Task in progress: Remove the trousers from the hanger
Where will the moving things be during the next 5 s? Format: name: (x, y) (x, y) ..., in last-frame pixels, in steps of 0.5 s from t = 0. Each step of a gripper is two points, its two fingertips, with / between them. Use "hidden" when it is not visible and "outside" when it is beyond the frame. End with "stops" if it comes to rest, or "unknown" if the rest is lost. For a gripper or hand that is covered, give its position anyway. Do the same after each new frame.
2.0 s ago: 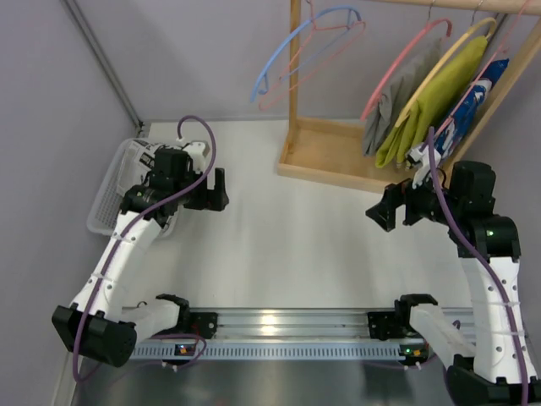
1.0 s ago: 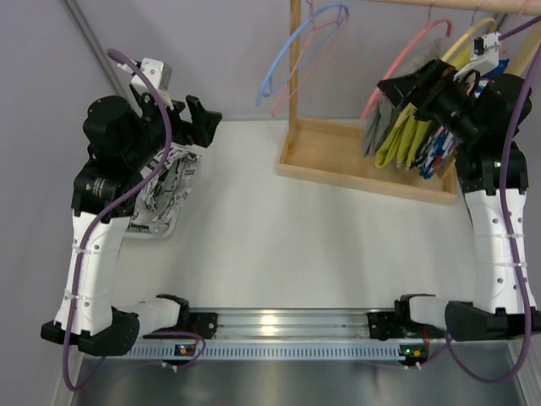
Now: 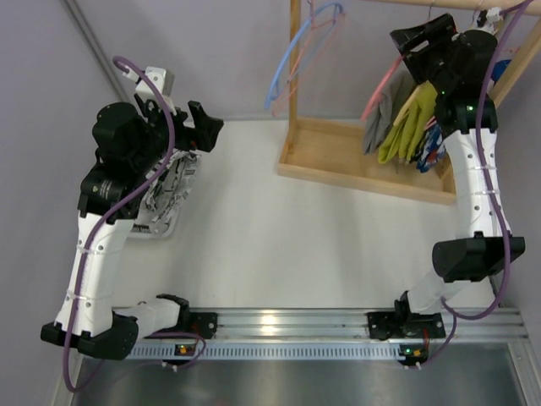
grey trousers: (397, 100) (398, 93) (397, 83) (378, 95) (360, 114) (384, 143) (379, 140) (385, 142) (378, 142) (372, 144) (358, 152)
thick pink plastic hanger: (407, 64) (404, 62) (395, 60) (385, 75) (376, 94) (395, 120) (399, 110) (397, 110) (393, 112) (391, 113) (379, 129)
robot's left gripper: (187, 113)/(221, 121) (187, 113)/(221, 122) (188, 113)/(222, 122) (195, 120)/(227, 132) (207, 126)/(236, 148) (268, 182)/(279, 218) (324, 196)/(337, 230) (343, 180)/(362, 212) (349, 182)/(365, 210) (349, 170)/(361, 187) (342, 155)/(342, 155)
robot's right gripper: (394, 33)/(402, 52) (388, 40)/(389, 41) (381, 29)/(381, 29) (364, 48)/(364, 48) (353, 73)/(354, 74) (373, 96)/(373, 96) (379, 79)/(379, 79) (378, 79)/(378, 80) (373, 81)/(373, 82) (370, 84)/(370, 84) (355, 105)/(356, 105)

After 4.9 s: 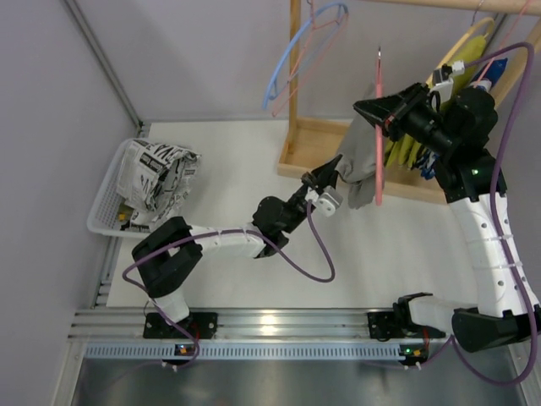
grey trousers: (358, 154) (357, 142) (355, 159) (357, 162) (366, 161) (365, 164) (364, 163) (360, 164) (357, 164) (354, 166) (353, 167)
thick pink plastic hanger: (379, 131) (380, 116) (375, 131) (371, 133) (374, 129) (373, 131) (373, 133) (371, 134) (368, 135) (366, 137) (363, 138)
robot's left gripper: (343, 157)/(343, 157) (319, 150)/(319, 150) (327, 170)/(327, 170) (332, 187)/(340, 197) (335, 189)/(349, 209) (339, 176)/(358, 200) (338, 171)/(356, 192) (331, 170)/(350, 192) (327, 168)/(346, 190) (326, 171)/(344, 194) (325, 170)/(343, 194)
robot's right gripper: (356, 104)/(356, 104) (357, 92)/(358, 92) (351, 107)/(351, 107) (348, 108)/(349, 108) (351, 102)/(351, 102) (351, 104)/(351, 104) (350, 105)/(350, 105) (349, 108)/(349, 108) (345, 110)/(346, 110) (342, 113)/(342, 113) (341, 113)/(341, 113)

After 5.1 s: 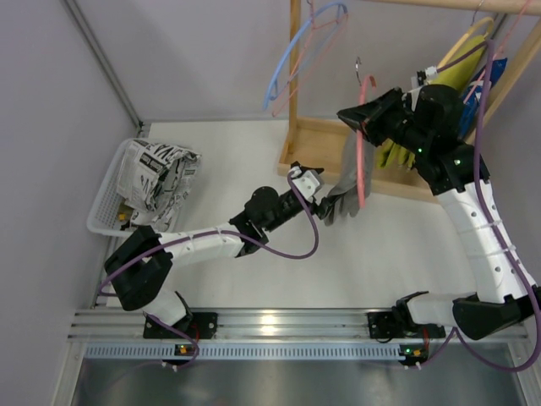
grey trousers: (353, 167) (347, 166) (346, 164) (342, 160) (337, 147) (314, 122) (288, 101) (178, 97) (154, 97) (115, 77) (39, 132)
thick pink plastic hanger: (363, 138) (358, 139) (359, 139) (362, 152) (364, 159) (360, 185) (357, 198) (357, 209) (355, 203) stops
robot's left gripper: (325, 170)/(342, 193) (329, 167)/(347, 189) (332, 168)/(332, 168) (321, 134)/(321, 134) (324, 77)/(324, 77) (310, 32)/(310, 32) outside outside outside outside outside
robot's right gripper: (340, 113)/(340, 113) (334, 112)/(334, 113) (336, 117)/(336, 117) (339, 139)/(339, 139) (343, 144)/(343, 144) (337, 172)/(337, 172) (334, 191)/(334, 191) (335, 206)/(335, 206) (332, 196)/(332, 196) stops

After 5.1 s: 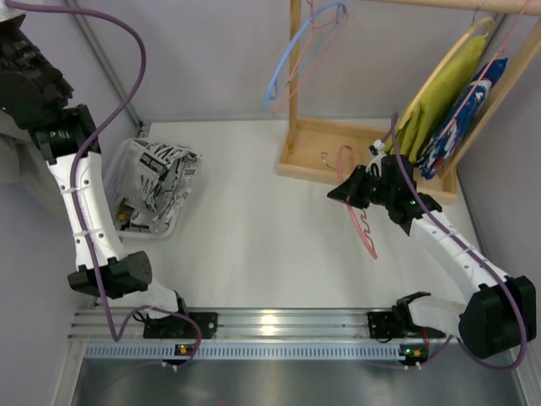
grey trousers: (21, 148) (93, 140) (110, 149) (130, 174) (135, 180) stops
thick pink plastic hanger: (353, 199) (353, 199) (353, 198) (353, 194) (356, 178) (361, 161) (362, 150) (365, 129) (363, 122) (361, 117) (348, 113)
robot's left gripper: outside outside (44, 69)/(44, 69) (80, 107)/(80, 107) (135, 130)/(135, 130) (131, 162)/(160, 164) (135, 126)/(170, 132) (237, 115)/(260, 139) (332, 163)/(349, 190) (339, 167)/(354, 180) (340, 170)/(344, 172)
robot's right gripper: (330, 194)/(330, 194) (330, 194)/(330, 194) (329, 193)/(330, 194) (329, 193)/(329, 193) (332, 172)/(332, 172) (336, 160)/(337, 160) (335, 140)/(335, 140) (343, 111)/(343, 111) (343, 100)/(344, 100) (339, 100)/(340, 100) (339, 96)/(349, 114)

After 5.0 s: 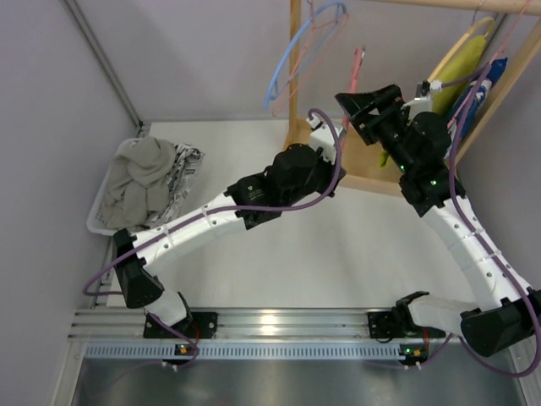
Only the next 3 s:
thick pink plastic hanger: (348, 114) (350, 97) (335, 55) (331, 46) (329, 50) (323, 53) (318, 58)
robot's left gripper: (341, 170)/(344, 172) (340, 155)/(343, 157) (340, 104)/(343, 105) (332, 99)/(335, 100) (325, 108)/(334, 110) (294, 106)/(322, 116) (242, 140)/(267, 153)
robot's right gripper: (339, 95)/(348, 112) (352, 111)/(368, 123) (371, 116)/(394, 124) (372, 121)/(396, 130) (371, 123)/(395, 131) (370, 124)/(395, 131) (367, 140)/(394, 142)

